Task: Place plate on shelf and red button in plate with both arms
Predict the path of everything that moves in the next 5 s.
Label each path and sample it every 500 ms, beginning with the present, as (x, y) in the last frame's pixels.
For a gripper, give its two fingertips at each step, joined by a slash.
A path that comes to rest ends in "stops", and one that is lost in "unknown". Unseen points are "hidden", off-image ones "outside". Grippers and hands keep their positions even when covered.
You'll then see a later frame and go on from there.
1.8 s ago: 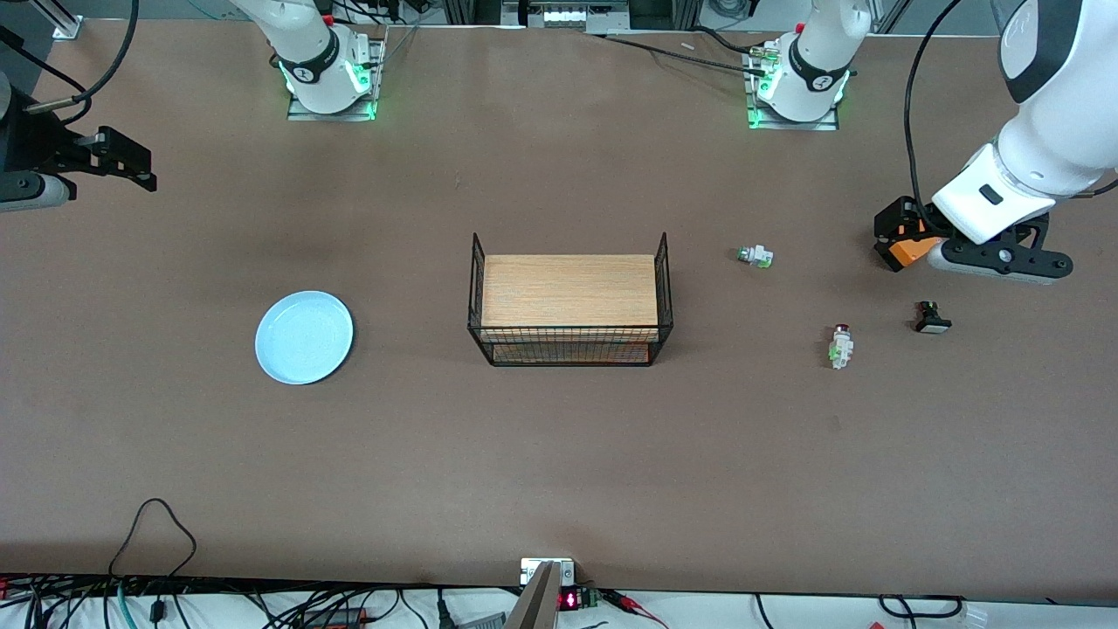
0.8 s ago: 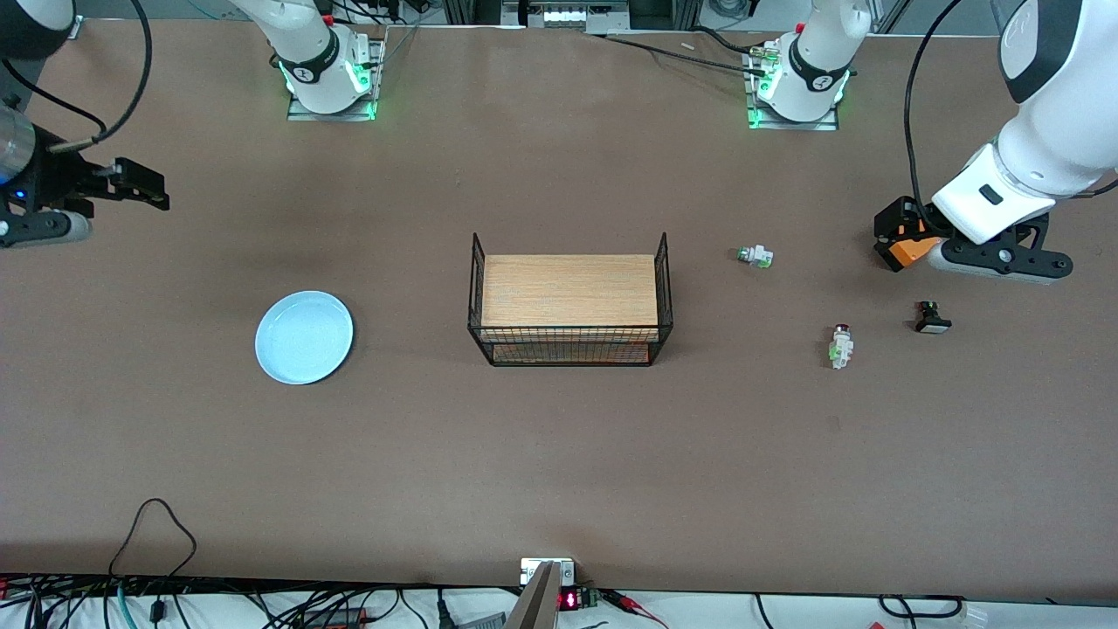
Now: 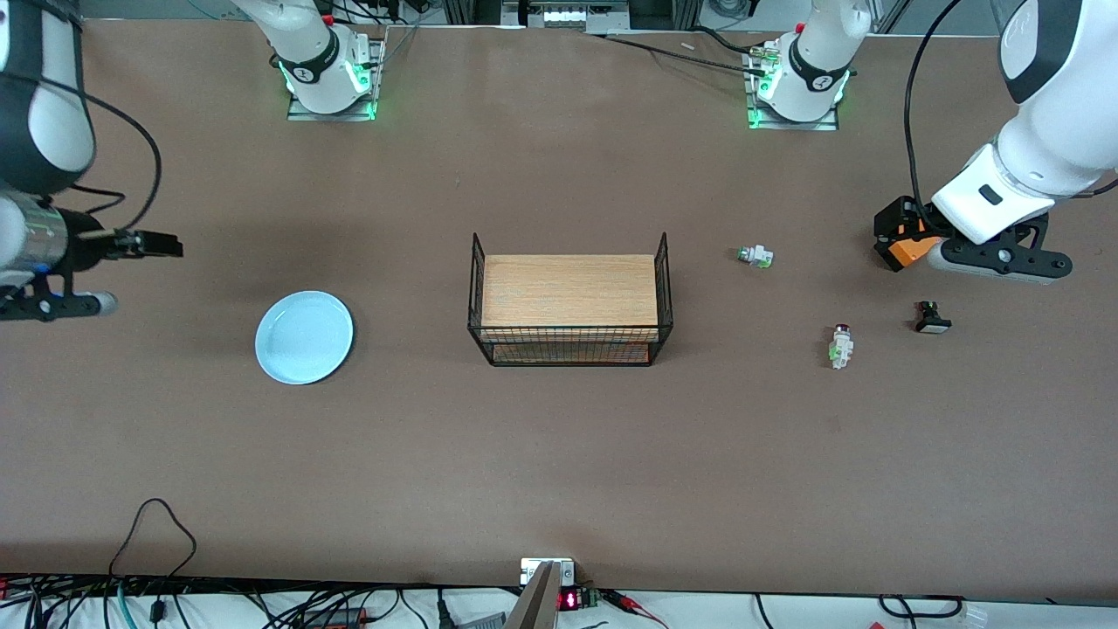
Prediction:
light blue plate: (304, 337) (304, 337) (304, 337) (304, 337) (304, 337) (307, 363) (307, 355) (282, 325) (315, 297) (367, 271) (440, 255)
robot's right gripper: (118, 254)/(178, 252) (181, 330)/(232, 327) (220, 352)/(265, 350) (231, 360)/(270, 357) (247, 364)/(278, 363) (264, 360)/(267, 360) (265, 350)/(266, 350) (234, 317)/(235, 317) (233, 266)/(234, 266) (325, 240)/(326, 241) (413, 211)/(415, 212)

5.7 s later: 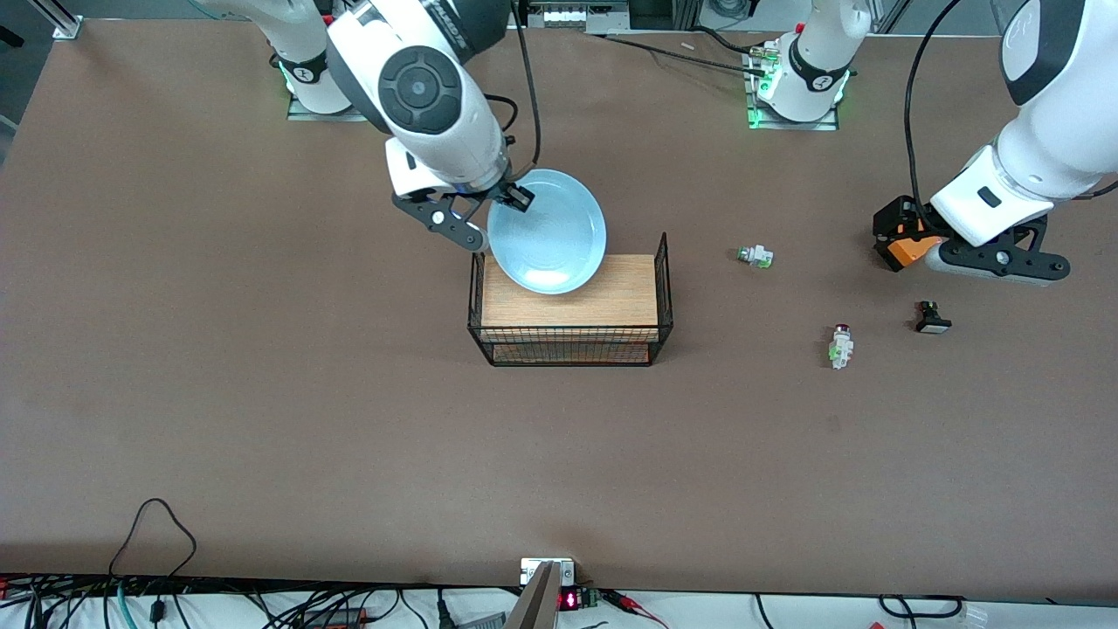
light blue plate: (547, 231) (565, 254) (582, 278) (586, 284) stops
red button with white-green body: (840, 348) (840, 348) (840, 348) (840, 348) (840, 348) (840, 348) (840, 348) (840, 348) (840, 348) (841, 348) (811, 321)
robot's left gripper: (880, 245)/(948, 255) (880, 245)/(948, 255) (880, 244)/(948, 254) (878, 244)/(945, 254) (874, 243)/(941, 254) (872, 239)/(937, 248) (845, 282)/(902, 290) (822, 329)/(868, 336) (824, 347)/(865, 356) (834, 354)/(850, 358) (833, 335)/(850, 340)
robot's right gripper: (499, 195)/(500, 196) (525, 219)/(526, 220) (543, 243)/(544, 244) (543, 251)/(544, 252) (542, 257)/(543, 258) (528, 258)/(550, 273) (525, 245)/(570, 273) (457, 199)/(508, 234) (321, 186)/(387, 208) (191, 210)/(266, 213) (73, 210)/(143, 211)

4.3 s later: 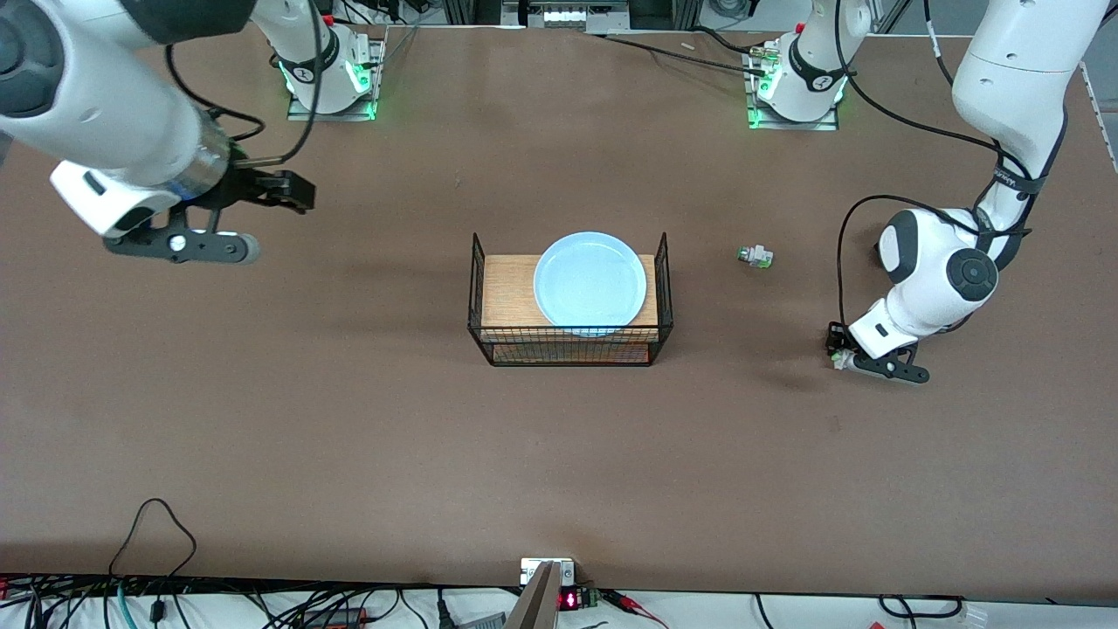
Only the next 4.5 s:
red button with white-green body: (840, 348) (834, 342) (763, 279) (676, 240) (581, 257) (564, 275) stops
robot's left gripper: (830, 351)/(854, 357) (831, 349)/(848, 354) (798, 288)/(818, 292) (663, 237)/(683, 237) (575, 262)/(593, 261) (567, 278)/(595, 276) (579, 283)/(631, 280) (699, 250)/(761, 257) (856, 243)/(925, 255) (867, 239)/(935, 248)
robot's right gripper: (226, 198)/(300, 206) (101, 225)/(173, 224) (67, 196)/(137, 198) (67, 214)/(136, 217) (50, 233)/(122, 237) (50, 248)/(122, 251) (51, 250)/(126, 252) (52, 252)/(127, 254) (66, 241)/(138, 242) (94, 235)/(160, 233)

